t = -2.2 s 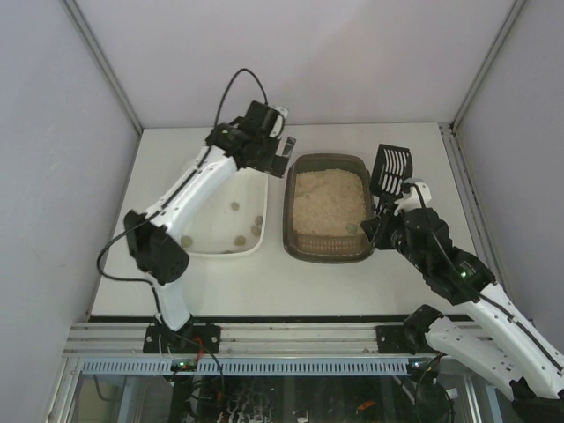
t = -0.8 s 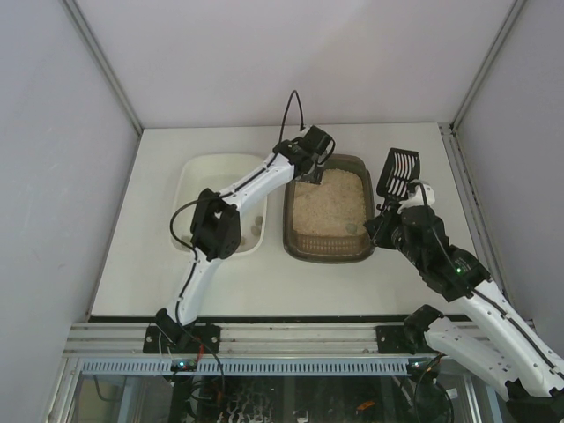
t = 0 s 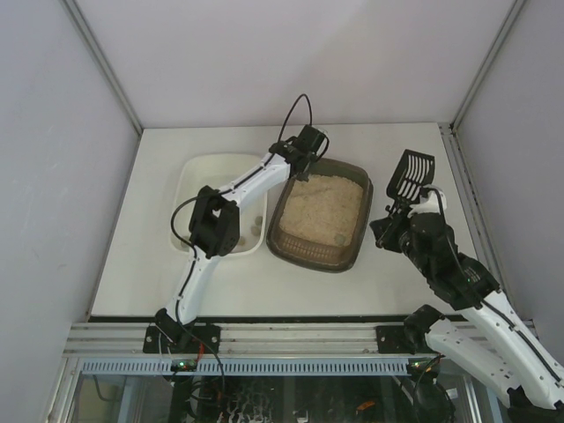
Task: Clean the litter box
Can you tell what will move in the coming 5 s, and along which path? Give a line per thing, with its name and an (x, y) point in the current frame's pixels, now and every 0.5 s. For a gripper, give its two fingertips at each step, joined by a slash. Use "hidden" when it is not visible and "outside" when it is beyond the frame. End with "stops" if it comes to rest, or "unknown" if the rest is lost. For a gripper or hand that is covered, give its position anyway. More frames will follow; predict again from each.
brown litter box with sand: (320, 214) (326, 238) (319, 257) (318, 252) (319, 244) stops
white plastic tub: (220, 204) (218, 204) (215, 204) (212, 203) stops
black slotted scoop: (406, 187) (435, 203) (454, 217) (461, 222) (469, 228) (473, 231) (450, 222) (363, 203) (329, 215) (356, 197) (374, 207)
grey-green clump: (340, 239) (324, 269) (292, 274) (288, 261) (287, 249) (286, 241) stops
grey-green clump: (186, 241) (182, 240) (180, 238) (176, 235) (173, 233) (171, 232) hidden hidden (171, 232) hidden hidden
robot's left gripper: (297, 175)/(298, 175) (332, 191)/(333, 192) (361, 223)/(360, 225) (366, 235)/(364, 236) (389, 220)/(369, 240) (382, 192)/(365, 221) (310, 160)/(334, 179) (271, 197)/(302, 197) (233, 207)/(257, 191) (266, 234)/(293, 225) (266, 250)/(285, 240)
robot's right gripper: (373, 223)/(377, 224) (393, 232)/(397, 234) (408, 243)/(411, 245) (418, 247)/(422, 249) (426, 250)/(429, 253) (427, 250)/(430, 252) (417, 244)/(420, 247) (343, 244)/(346, 244) (328, 257)/(331, 257) (349, 233)/(352, 233) (359, 251)/(362, 252)

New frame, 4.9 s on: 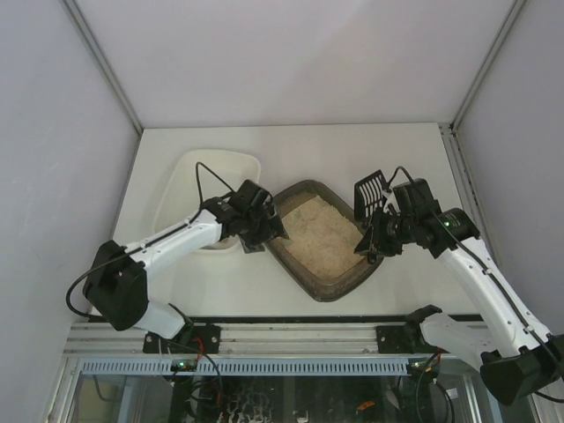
black slotted scoop: (372, 207) (382, 206) (367, 222) (351, 230) (332, 221) (326, 221) (319, 222) (314, 225) (321, 227) (328, 230) (336, 231)
grey-green clump: (286, 241) (290, 238) (300, 229) (304, 224) (305, 223) (305, 223) (304, 223) (302, 223) (308, 221) (314, 220) (323, 219)
robot's left gripper: (265, 248)/(287, 236) (277, 247)/(281, 245) (285, 228)/(287, 228) (287, 208)/(302, 206) (282, 189)/(296, 181) (280, 208)/(293, 200) (279, 212)/(292, 204) (283, 217)/(294, 209) (265, 209)/(277, 202) (226, 198)/(239, 194) (202, 222)/(214, 224)
robot's right gripper: (357, 250)/(360, 251) (364, 248)/(367, 249) (353, 265)/(356, 266) (343, 273)/(346, 275) (325, 250)/(328, 252) (326, 253)/(330, 254) (321, 260)/(325, 260) (310, 257)/(313, 258) (317, 261)/(320, 262) (321, 264)/(323, 265) (324, 271)/(325, 271)

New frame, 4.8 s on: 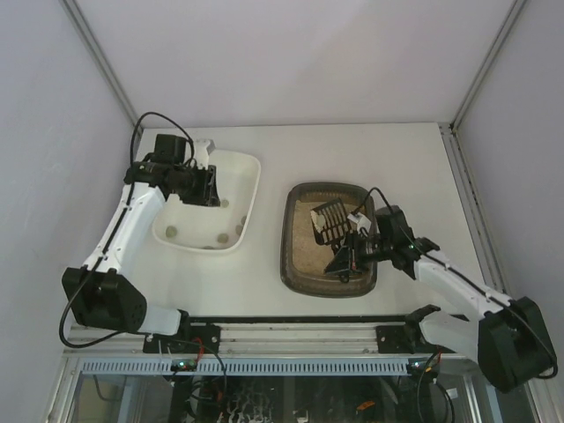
black slotted scoop: (334, 233) (341, 228) (344, 231) (345, 237) (343, 236) (339, 238) (329, 229) (315, 211) (256, 185) (240, 189) (234, 198)
grey-green clump: (320, 221) (331, 214) (333, 223) (332, 238) (329, 237) (324, 232) (315, 226) (301, 214) (247, 192) hidden hidden
robot's left gripper: (208, 202)/(219, 203) (192, 236)/(203, 239) (192, 237)/(218, 245) (186, 239)/(212, 245) (184, 240)/(209, 244) (184, 241)/(209, 245) (184, 242)/(209, 245) (182, 242)/(206, 244) (181, 230)/(196, 222) (147, 225)/(172, 218) (132, 209)/(161, 206)
robot's right gripper: (324, 272)/(326, 273) (323, 268)/(324, 268) (330, 270)/(331, 271) (329, 277)/(330, 278) (327, 277)/(327, 279) (326, 277)/(326, 278) (321, 271)/(321, 272) (304, 248)/(305, 250) (246, 225)/(248, 226) (246, 235)/(250, 234) (258, 232)/(261, 230)

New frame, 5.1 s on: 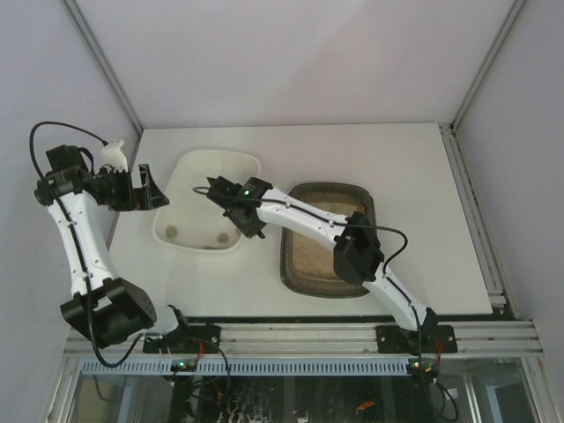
black slotted scoop: (230, 200) (250, 193) (276, 187) (329, 235) (329, 228) (328, 219) (325, 218) (326, 221) (326, 223) (321, 223) (316, 224)
robot's left gripper: (142, 202)/(168, 201) (118, 195)/(152, 191) (162, 186)/(192, 188) (208, 177)/(235, 182) (209, 175)/(236, 179) (210, 178)/(237, 182) (211, 180)/(237, 185) (211, 182)/(238, 187) (220, 188)/(245, 192) stops
robot's right gripper: (255, 233)/(258, 231) (251, 230)/(254, 228) (289, 225)/(293, 224) (355, 272)/(359, 270) (364, 270)/(367, 268) (360, 260)/(363, 258) (358, 257)/(362, 255) (343, 261)/(346, 260) (357, 264)/(360, 262) (359, 259)/(362, 257) (358, 253)/(361, 250)

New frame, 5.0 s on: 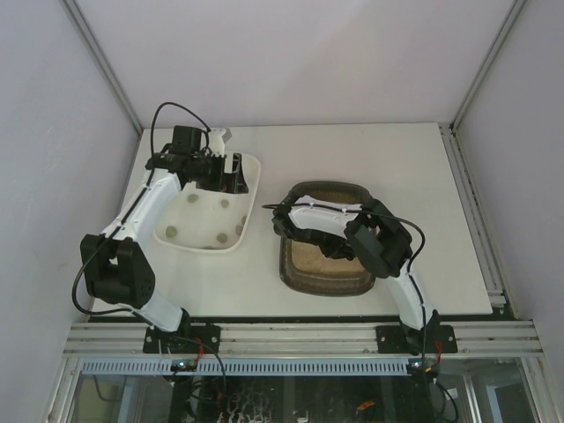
robot's left gripper: (223, 187)/(247, 190) (223, 186)/(248, 189) (224, 189)/(249, 192) (227, 192)/(251, 195) (229, 194)/(253, 197) stops
robot's right gripper: (358, 252)/(361, 250) (348, 254)/(351, 251) (349, 262)/(352, 260) (357, 260)/(360, 258) (350, 251)/(352, 249) (339, 254)/(342, 251) (338, 265)/(341, 263) (344, 261)/(347, 259) (328, 257)/(331, 255) (316, 255)/(319, 254) (312, 256)/(314, 256)

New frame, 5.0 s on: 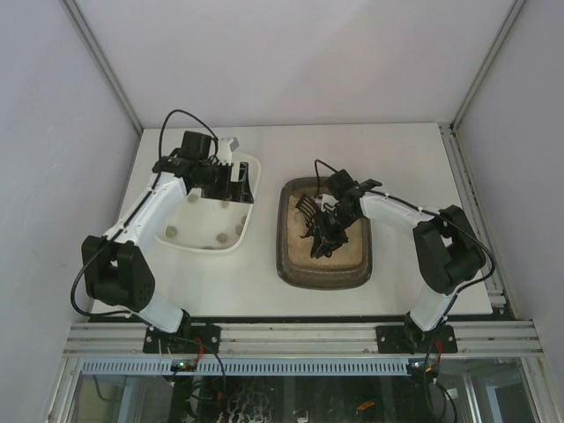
black slotted scoop: (313, 220) (325, 216) (332, 217) (338, 212) (321, 216) (321, 212) (327, 218) (331, 218) (329, 215) (318, 224) (311, 216)
grey-green clump: hidden (309, 211) (317, 207) (330, 212) (313, 218) (311, 213) (318, 217) (321, 217) (319, 214) hidden (318, 212)
robot's left gripper: (227, 198)/(253, 200) (229, 202)/(254, 204) (225, 202)/(250, 205) (217, 200)/(244, 204) (217, 201)/(244, 205) (216, 201)/(243, 205) (216, 202)/(243, 206) stops
robot's right gripper: (312, 256)/(315, 256) (321, 253)/(324, 254) (320, 255)/(322, 256) (322, 249)/(323, 249) (306, 250)/(307, 251) (305, 243)/(304, 244) (314, 250)/(313, 251) (316, 248)/(316, 250) (313, 245)/(313, 247) (305, 252)/(305, 254) (302, 253)/(302, 255)

